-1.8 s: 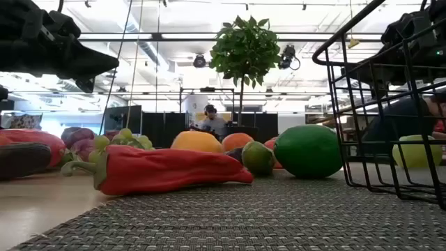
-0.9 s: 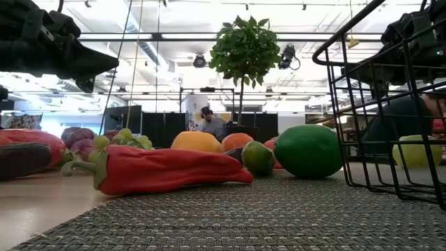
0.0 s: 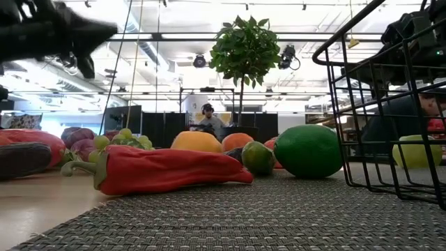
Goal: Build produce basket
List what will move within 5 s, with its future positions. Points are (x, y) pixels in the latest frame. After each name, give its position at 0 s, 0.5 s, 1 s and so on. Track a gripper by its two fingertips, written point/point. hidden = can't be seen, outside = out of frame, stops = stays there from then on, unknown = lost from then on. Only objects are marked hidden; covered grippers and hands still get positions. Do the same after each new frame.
green apple: (417, 152) (417, 152) (417, 152) (417, 152) (417, 152) (417, 152) (417, 152) (417, 152) (417, 152) (417, 152) (407, 142)
robot's left gripper: (120, 30)/(119, 27) outside outside outside outside (183, 15)/outside (180, 25)/outside (178, 32)/(191, 4) (174, 37)/(191, 12) (174, 37)/(191, 12) (170, 41)/(188, 17)
robot's right gripper: (345, 73)/(345, 73) (345, 71)/(344, 72) (344, 72)/(344, 73) (347, 56)/(347, 57) (310, 44)/(311, 45) (279, 29)/(280, 30) (287, 32)/(288, 37) (369, 109)/(389, 111) (405, 131)/(431, 126) (407, 138)/(433, 130) (434, 153)/(445, 142)

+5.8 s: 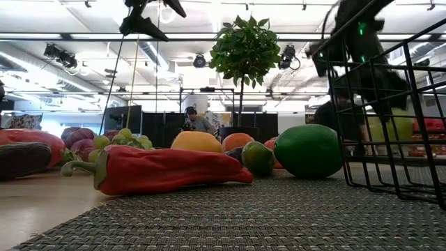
green apple: (390, 127) (384, 47) hidden hidden hidden hidden hidden hidden hidden hidden hidden
yellow-orange citrus fruit: (197, 151) (197, 151) (197, 151) (197, 151) (197, 151) (197, 151) (196, 151) (195, 151) (199, 128) (217, 62) (242, 0)
robot's left gripper: (170, 41)/(187, 17) (170, 41)/(187, 17) (173, 31)/outside (180, 55)/(198, 23) (177, 80)/(205, 49) (169, 101)/(206, 70) (162, 144)/(204, 120) (173, 164)/(216, 142) (181, 161)/(212, 144) (200, 74)/(227, 43) outside
robot's right gripper: (395, 118)/(410, 120) (376, 28)/(398, 42) outside outside outside outside/(406, 23) outside/(398, 26) (360, 1)/(389, 30) (363, 2)/(390, 31) (405, 2)/(422, 27) outside/(414, 9)

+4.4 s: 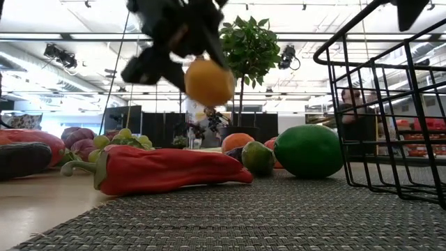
yellow-orange citrus fruit: (209, 82) (242, 0) hidden (375, 24) hidden hidden hidden hidden hidden hidden hidden
green cucumber: (258, 158) (258, 158) (258, 158) (258, 158) (258, 158) (258, 158) (258, 158) (258, 158) (276, 125) (299, 84) (312, 0)
large green lime: (309, 151) (309, 151) (309, 151) (309, 151) (309, 151) (309, 151) (309, 151) (309, 151) (332, 152) (361, 152) (367, 152)
robot's left gripper: (197, 93)/(223, 67) outside outside outside outside outside outside outside outside outside (182, 3)/outside
robot's right gripper: outside/(416, 26) outside/(423, 21) outside outside outside/(375, 23) (283, 62)/(317, 83) (264, 136)/(302, 149) (252, 151)/(293, 164) (266, 162)/(286, 167) (275, 101)/(283, 108) outside

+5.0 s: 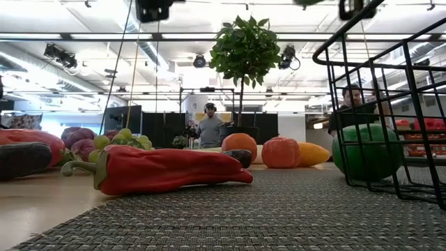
long red pepper: (163, 169) (163, 169) (163, 169) (163, 169) (161, 169) (160, 169) (160, 169) (164, 160) (181, 111) hidden hidden
robot's left gripper: (182, 3)/outside (165, 28)/outside (169, 93)/(166, 50) (181, 131)/(181, 93) (168, 187)/(170, 172) (212, 83)/(215, 75) (190, 87)/(194, 56) (169, 191)/(173, 186) (196, 120)/(199, 110) outside outside
robot's right gripper: outside outside outside outside/(438, 18) (356, 13)/(371, 50) (341, 57)/(363, 76) (344, 52)/(364, 74) (353, 47)/(370, 71) (361, 46)/(374, 71) (369, 22)/(384, 48) (385, 9)/(403, 36)

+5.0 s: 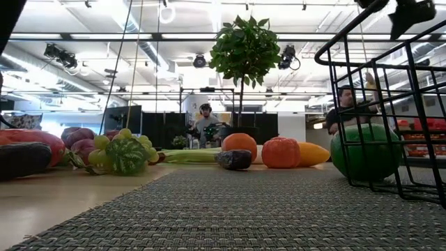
long red pepper: hidden (419, 165) (419, 165) (419, 165) (420, 166) (419, 166) (412, 165) (406, 163) (418, 164) stops
large green lime: (367, 152) (367, 152) (367, 152) (367, 152) (367, 152) (366, 152) (361, 152) (357, 152) stops
robot's right gripper: (385, 9)/(403, 36) outside/(440, 35) outside outside outside outside outside outside outside outside outside

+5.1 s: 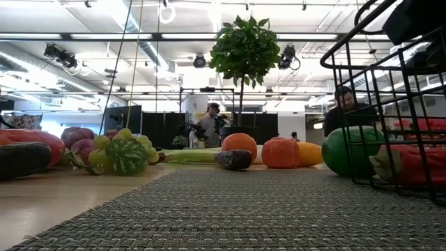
large green lime: (356, 152) (356, 152) (356, 152) (356, 152) (353, 150) (358, 149) (362, 147) (380, 137) (399, 126) (392, 44) hidden
robot's right gripper: outside outside (385, 13)/(396, 45) (350, 94)/(377, 107) (339, 119)/(380, 133) (321, 130)/(367, 143) (336, 136)/(373, 152) (340, 149)/(366, 161) (377, 135)/(384, 141) (367, 16)/(381, 34) outside

